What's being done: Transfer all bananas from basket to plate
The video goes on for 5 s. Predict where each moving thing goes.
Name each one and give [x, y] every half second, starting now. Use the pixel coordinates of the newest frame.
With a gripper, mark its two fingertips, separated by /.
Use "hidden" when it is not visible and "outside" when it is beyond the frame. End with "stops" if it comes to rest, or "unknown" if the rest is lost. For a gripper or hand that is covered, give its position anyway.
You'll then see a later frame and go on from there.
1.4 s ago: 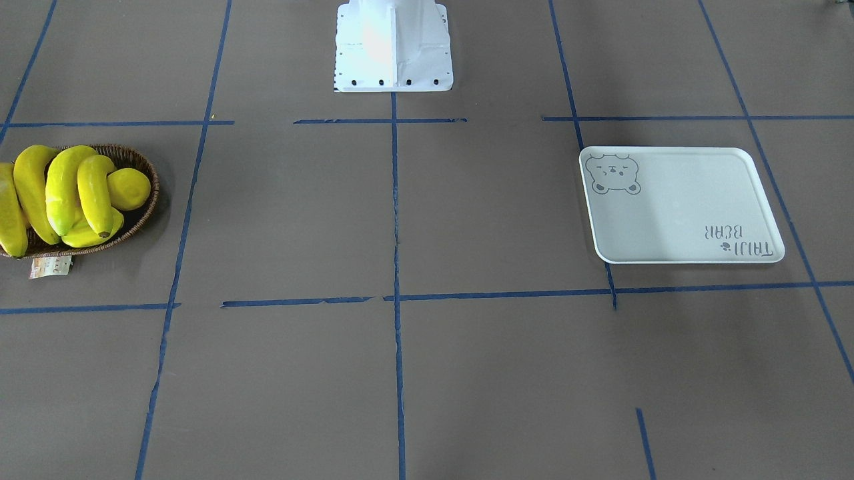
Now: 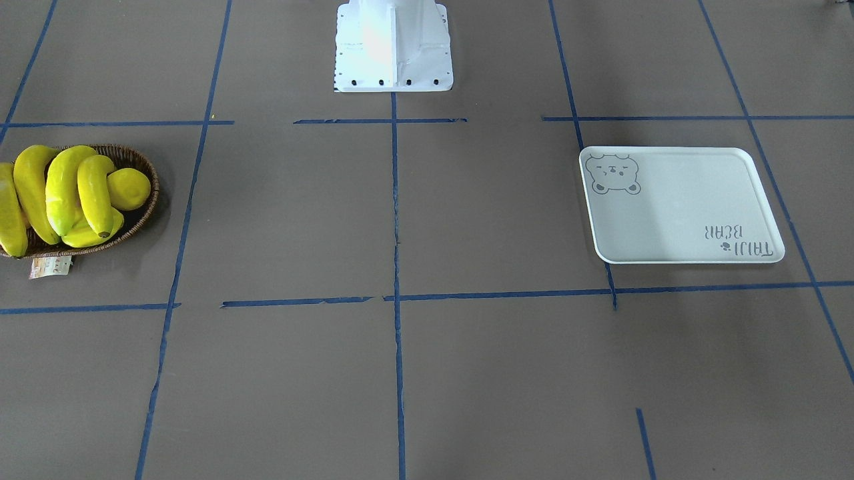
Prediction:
robot's right gripper: outside outside outside outside outside outside [6, 182]/outside [14, 179]/outside stops

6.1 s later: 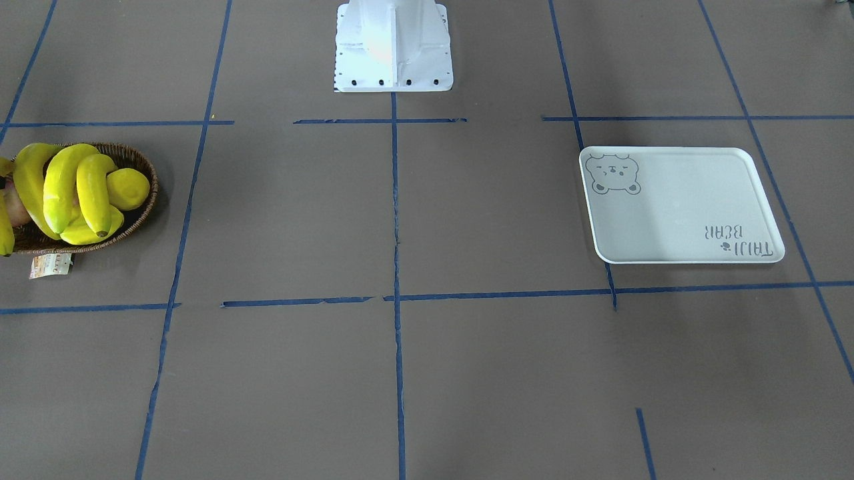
yellow banana: [1, 213] hidden hidden hidden hidden hidden [212, 168] [273, 149] [334, 130] [380, 116] [383, 114]
robot's left gripper: outside outside outside outside outside outside/[847, 170] [786, 214]/[746, 207] [654, 217]/[618, 212] [507, 176]/[475, 171] [436, 140]/[405, 131] [408, 129]/[375, 119]
robot's right gripper: [6, 184]/outside outside outside outside outside [149, 139]/[123, 147] [286, 132]/[264, 139] [357, 109]/[336, 117] [382, 94]/[361, 103] [389, 87]/[369, 98] [393, 82]/[373, 93]

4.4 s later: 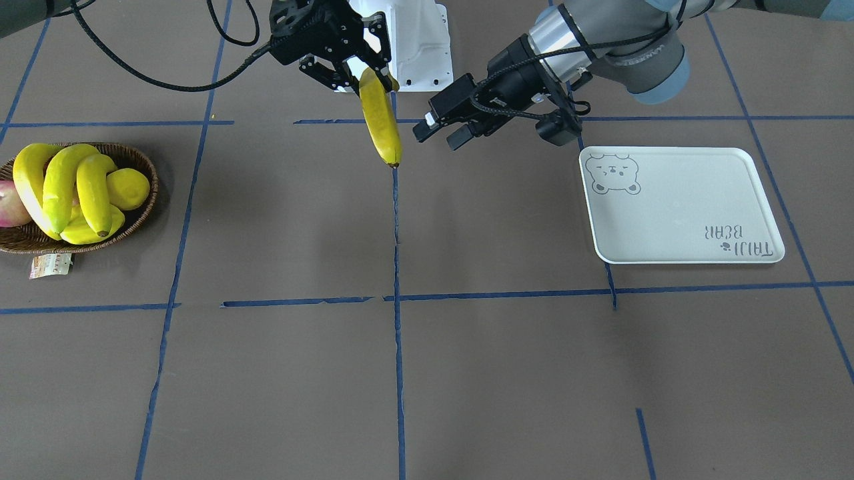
yellow banana: [379, 116] [382, 115] [386, 113] [396, 116] [442, 137] [487, 159] [534, 179] [609, 185] [684, 192] [723, 196] [731, 198]
robot's left gripper: [449, 146]/[419, 139] [412, 131]/[379, 120] [398, 127]/[371, 119] [390, 127]/[377, 123] [394, 130]/[381, 126] [431, 168]/[418, 167] [543, 197]/[530, 198] [664, 204]/[651, 206] [712, 211]/[700, 216] [737, 212]/[724, 217] [746, 213]/[733, 218]
robot's right gripper: [388, 89]/[367, 99] [393, 83]/[373, 94] [393, 82]/[373, 93] [395, 81]/[374, 92] [405, 62]/[358, 87] [389, 39]/[342, 67] [338, 53]/[290, 76] [321, 71]/[272, 89] stops

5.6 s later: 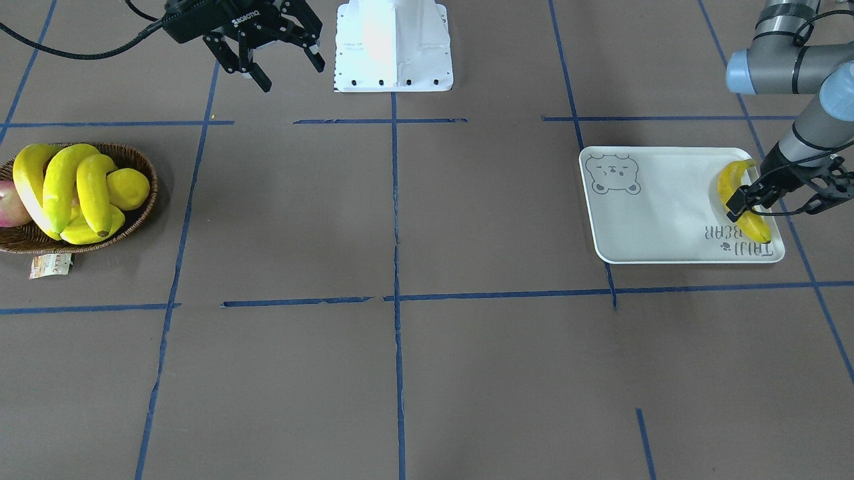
robot's left gripper: [758, 207]/[732, 218] [777, 197]/[742, 211] [771, 185]/[736, 198] [727, 189]/[693, 202] [710, 188]/[676, 201] [708, 187]/[674, 199] stops
robot's right gripper: [320, 70]/[271, 89] [263, 96]/[213, 109] [195, 120]/[143, 123] [170, 143]/[116, 145] [134, 159]/[77, 162] [133, 173]/[80, 176] [131, 168]/[80, 171] [125, 167]/[75, 169] [123, 173]/[78, 174] [116, 175]/[88, 176] [106, 174]/[82, 174]

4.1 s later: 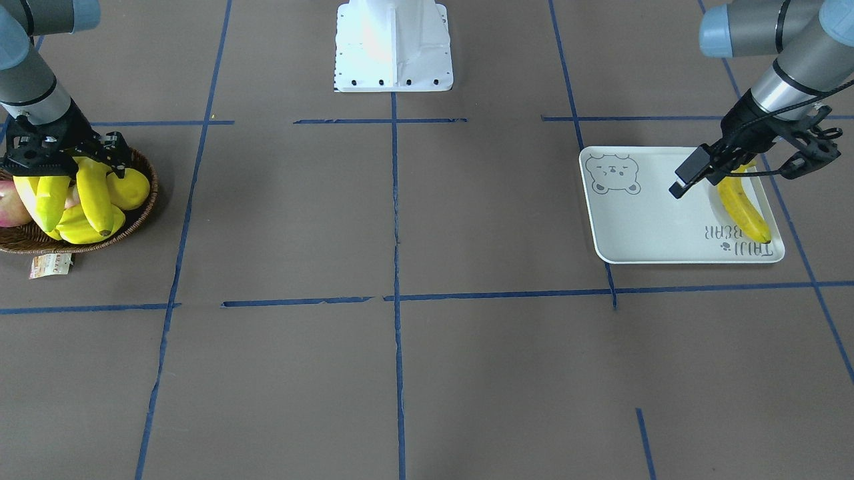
bright yellow banana: [95, 193] [91, 193] [85, 185] [95, 165] [195, 145] [284, 126] [331, 111] [369, 99] [379, 96] [384, 93] [386, 94]
robot's left gripper: [708, 183]/[673, 195] [707, 182]/[673, 194] [707, 182]/[673, 194] [705, 182]/[671, 193] [665, 185]/[628, 192] [564, 170]/[526, 169] [470, 132]/[437, 118] [423, 110]/[390, 94] [409, 109]/[376, 94] [396, 106]/[364, 91] [384, 106]/[370, 100]
robot's right gripper: [122, 174]/[79, 175] [114, 176]/[88, 176] [104, 172]/[79, 172] [105, 148]/[82, 151] [197, 134]/[174, 141] [301, 103]/[279, 113] [357, 86]/[335, 95] [377, 81]/[356, 91] [388, 76]/[367, 87] stops

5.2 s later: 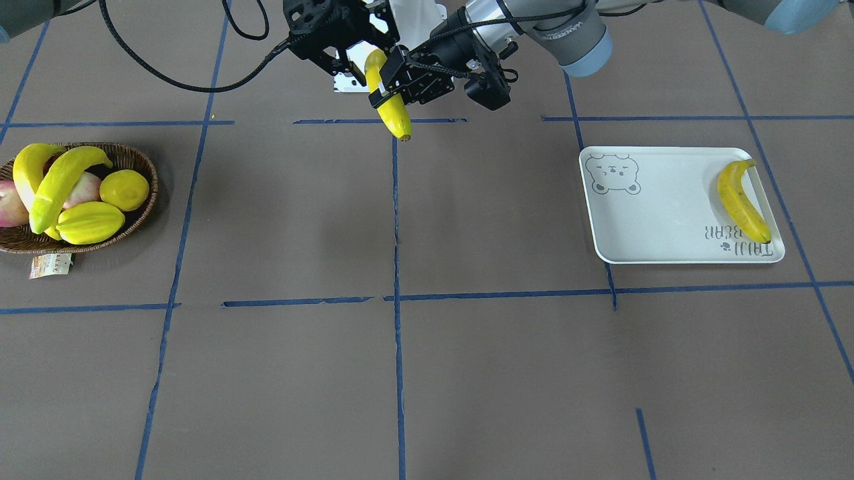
bright yellow banana: [387, 95] [437, 123] [488, 151] [552, 169] [633, 175] [682, 182] [697, 192] [706, 201] [707, 208] stops
robot's left gripper: [385, 108]/[371, 103] [396, 122]/[382, 118] [458, 166]/[445, 168] [578, 180]/[564, 185] [655, 180]/[641, 184] [699, 197]/[684, 204] [713, 205]/[699, 212] [728, 201]/[700, 216] [726, 192]/[690, 209] [700, 189]/[662, 202] [656, 190]/[619, 202]
robot's right gripper: [395, 66]/[366, 82] [397, 44]/[350, 71] [371, 38]/[324, 65] [344, 59]/[296, 81] [341, 64]/[293, 85] [342, 62]/[294, 83] [342, 59]/[293, 81] [341, 58]/[293, 80] [313, 72]/[264, 91] [226, 100]/[176, 107] [166, 122]/[119, 113]

